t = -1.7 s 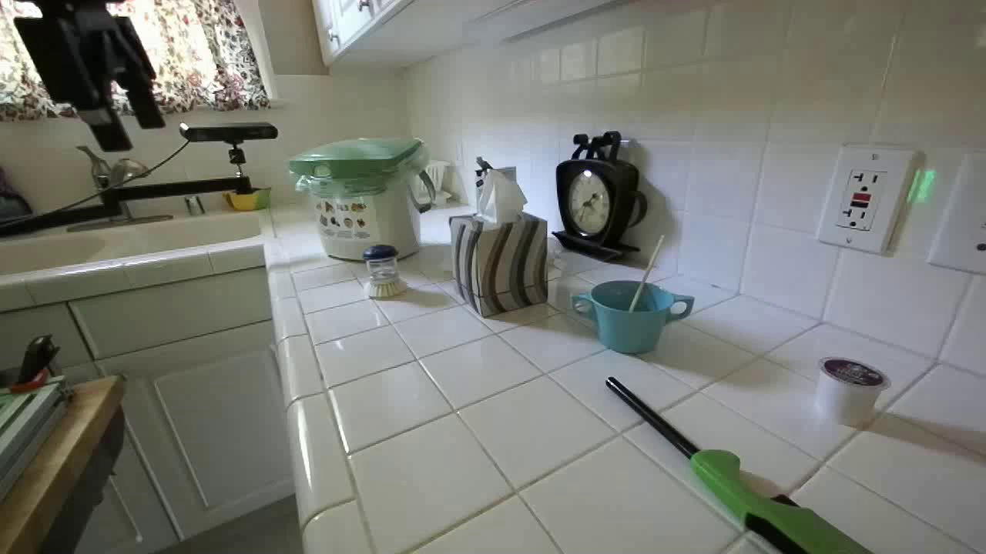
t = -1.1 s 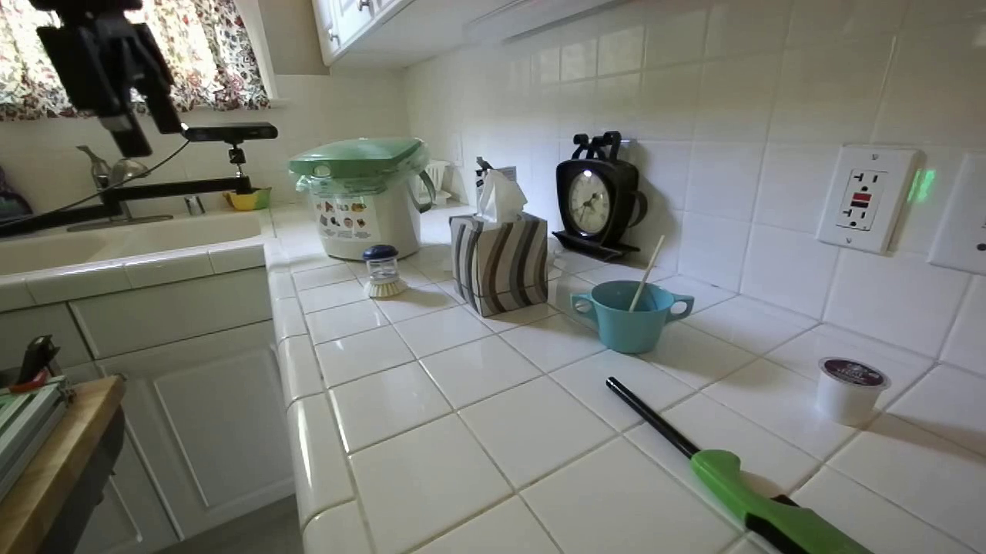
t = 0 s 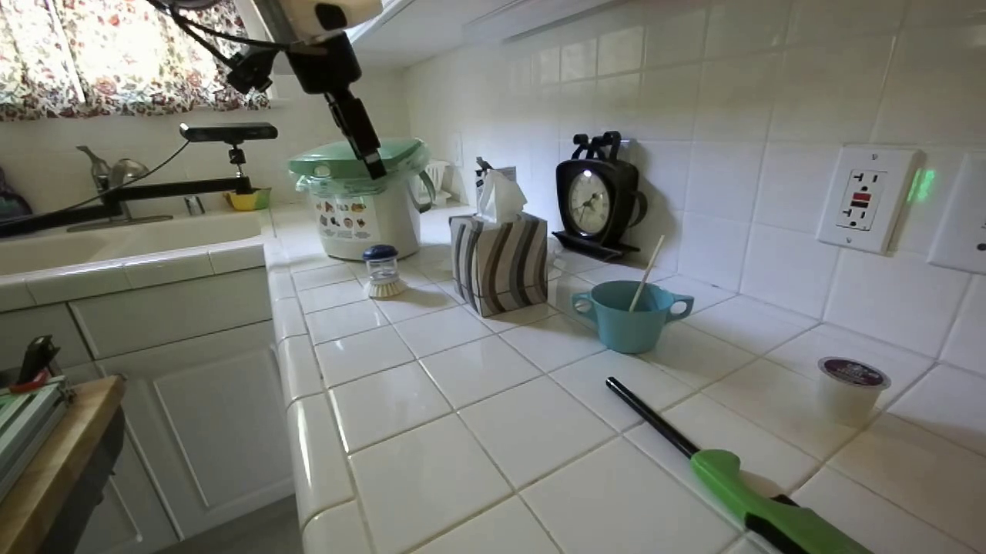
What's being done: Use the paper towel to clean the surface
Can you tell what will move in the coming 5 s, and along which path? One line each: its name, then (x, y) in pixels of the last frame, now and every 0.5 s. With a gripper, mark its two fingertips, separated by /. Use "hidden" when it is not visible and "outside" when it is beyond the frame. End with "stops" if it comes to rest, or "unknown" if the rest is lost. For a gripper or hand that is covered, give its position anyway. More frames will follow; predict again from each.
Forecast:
gripper: (380, 176)/(365, 159) (399, 199)/(384, 181) (445, 199)/(424, 183) (467, 213)/(444, 197) (477, 235)/(450, 222) (484, 236)/(453, 229) (486, 244)/(455, 239) (467, 249)/(440, 236) (466, 248)/(439, 236) (470, 254)/(443, 241) (484, 262)/(457, 250)

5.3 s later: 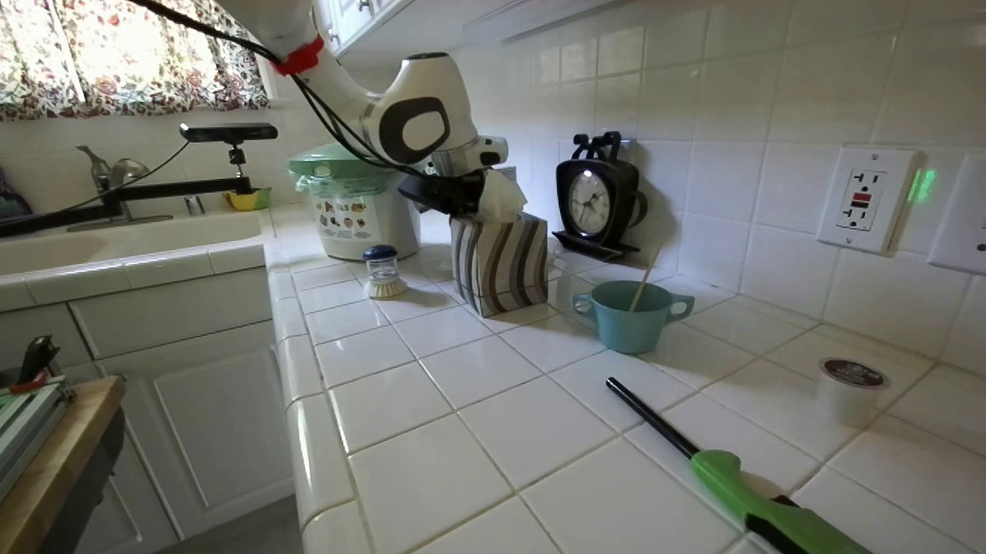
white paper towel: (475, 262) (475, 262) (478, 260) (475, 255) (459, 243) (429, 245) (410, 261) (398, 284) (396, 312) (425, 359) (457, 356)
gripper: (499, 251)/(472, 240) (497, 262)/(487, 257) (489, 258)/(489, 258) (489, 238)/(489, 238) (459, 220)/(459, 220) (427, 226)/(427, 226) (398, 205)/(398, 205) (385, 221)/(385, 221) (393, 277)/(394, 277) (441, 336)/(442, 336) (479, 340)/(479, 340)

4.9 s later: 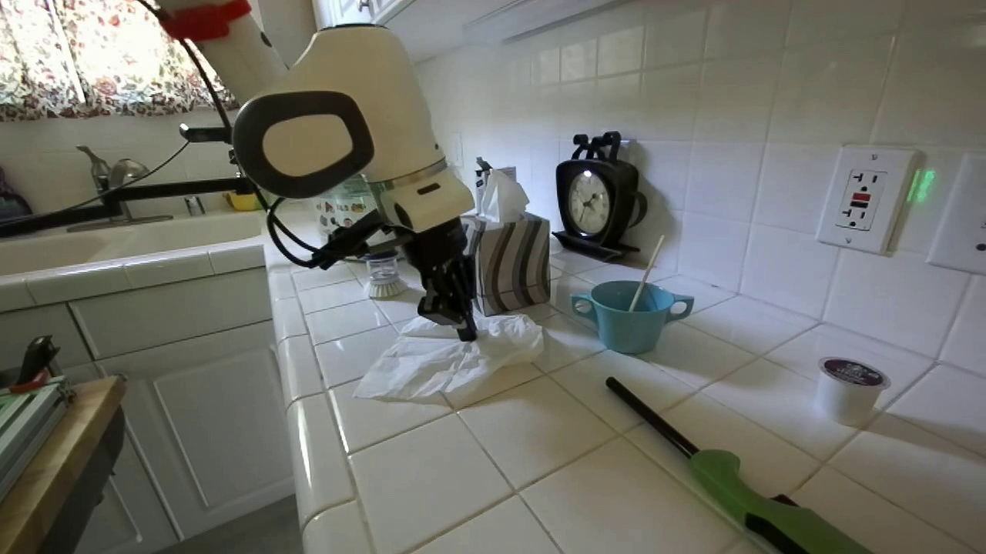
white paper towel: (451, 357) (467, 352) (421, 352) (431, 377) (429, 378) (421, 368) (419, 358) (421, 349) (429, 353) (441, 369) (497, 351)
gripper: (472, 339)/(472, 339) (487, 335)/(487, 335) (437, 339)/(437, 338) (443, 367)/(443, 367) (466, 344)/(466, 344) (444, 335)/(444, 335) (442, 360)/(443, 359) (446, 342)/(447, 341) (428, 338)/(428, 338) (443, 357)/(444, 357) (515, 315)/(516, 315)

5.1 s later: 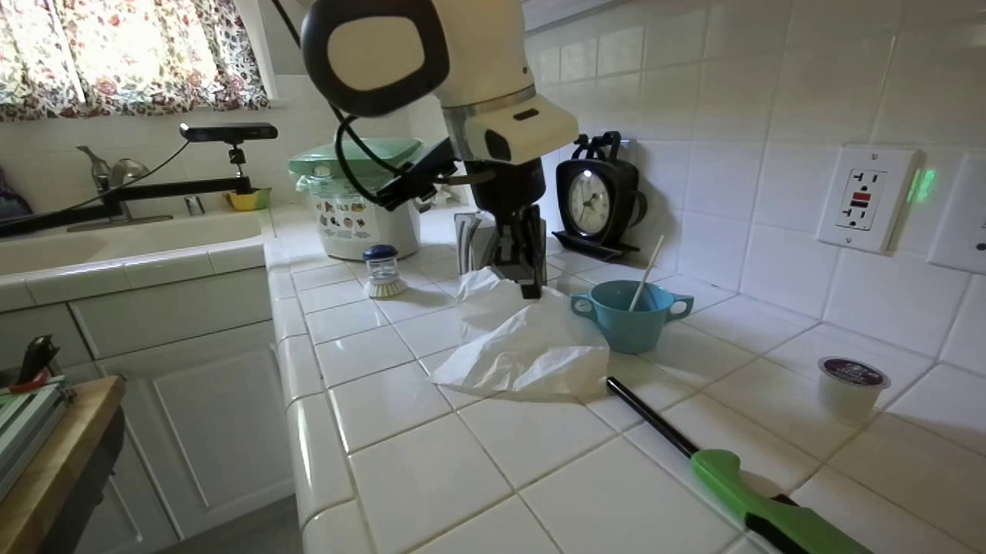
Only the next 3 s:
white paper towel: (518, 342) (544, 321) (553, 303) (564, 297) stops
gripper: (534, 300)/(534, 299) (570, 279)/(570, 279) (594, 278)/(594, 278) (609, 285)/(609, 284) (609, 276)/(599, 256) (549, 260)/(539, 233) (508, 227)/(506, 212)

